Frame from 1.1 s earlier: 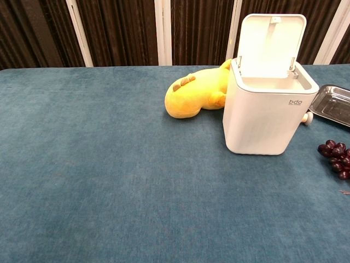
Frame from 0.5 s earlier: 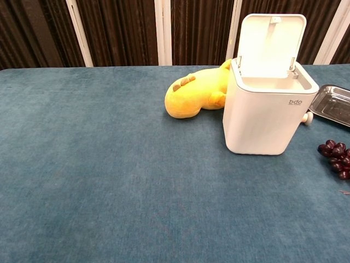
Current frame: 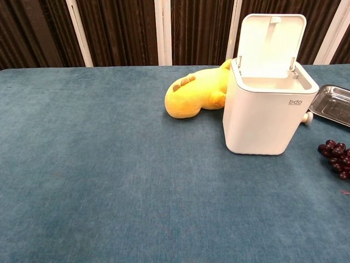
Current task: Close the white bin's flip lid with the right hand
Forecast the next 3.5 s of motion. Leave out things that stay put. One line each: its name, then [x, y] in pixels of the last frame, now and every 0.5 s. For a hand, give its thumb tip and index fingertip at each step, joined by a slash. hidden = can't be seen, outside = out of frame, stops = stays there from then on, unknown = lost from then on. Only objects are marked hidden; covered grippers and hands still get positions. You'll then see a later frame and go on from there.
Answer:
white bin flip lid: [270, 46] [270, 46] [270, 46] [272, 47] [272, 61] [272, 74] stops
black five-fingered robot hand: outside [299, 31]/[293, 1] [292, 34]/[282, 8] [291, 40]/[279, 20] [296, 67]/[279, 53] [299, 92]/[275, 84] [306, 85]/[280, 66] [319, 70]/[288, 36]

